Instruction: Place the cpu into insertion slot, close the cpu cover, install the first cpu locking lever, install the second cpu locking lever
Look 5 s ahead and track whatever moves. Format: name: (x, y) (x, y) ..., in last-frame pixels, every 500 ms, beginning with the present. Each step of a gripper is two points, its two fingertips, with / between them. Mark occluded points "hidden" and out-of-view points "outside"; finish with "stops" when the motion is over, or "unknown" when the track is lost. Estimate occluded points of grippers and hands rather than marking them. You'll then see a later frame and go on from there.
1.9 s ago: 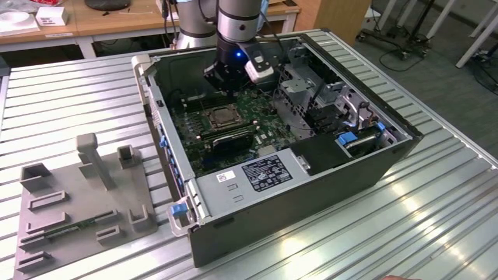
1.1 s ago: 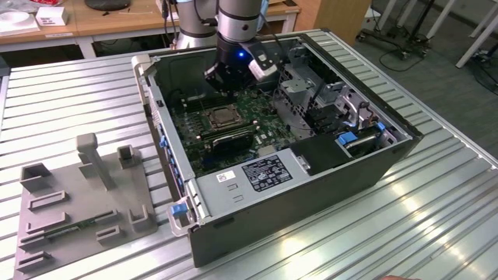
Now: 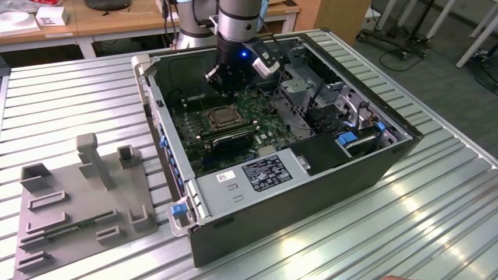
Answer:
metal cpu locking lever: (236, 113) (236, 113) (236, 113) (235, 113) (234, 114) (233, 115) (231, 116) (230, 118) (229, 119) stops
gripper: (229, 104)/(229, 104) (229, 104)/(229, 104) (229, 104)/(229, 104) (228, 105)/(228, 105) (225, 108)/(225, 108) (223, 111)/(223, 111) (221, 114)/(221, 114) (220, 115)/(220, 115) (219, 116)/(219, 116) (217, 117)/(217, 117) (216, 119)/(216, 119)

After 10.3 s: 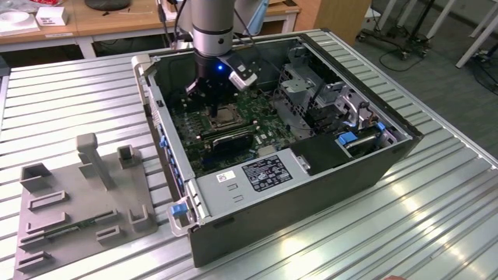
gripper: (214, 116)/(214, 116) (214, 112)/(214, 112) (214, 110)/(214, 110) (214, 109)/(214, 110) (217, 109)/(217, 109) (221, 108)/(221, 108) stops

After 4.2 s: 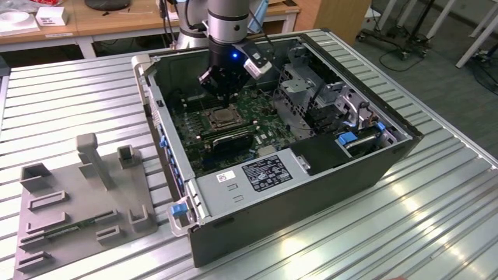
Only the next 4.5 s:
gripper: (226, 107)/(225, 107) (225, 107)/(225, 107) (223, 107)/(223, 107) (219, 108)/(219, 108) (214, 110)/(213, 110) (208, 111)/(208, 111) (204, 112)/(204, 112) (204, 112)/(204, 112) (204, 108)/(204, 108) (204, 106)/(204, 106)

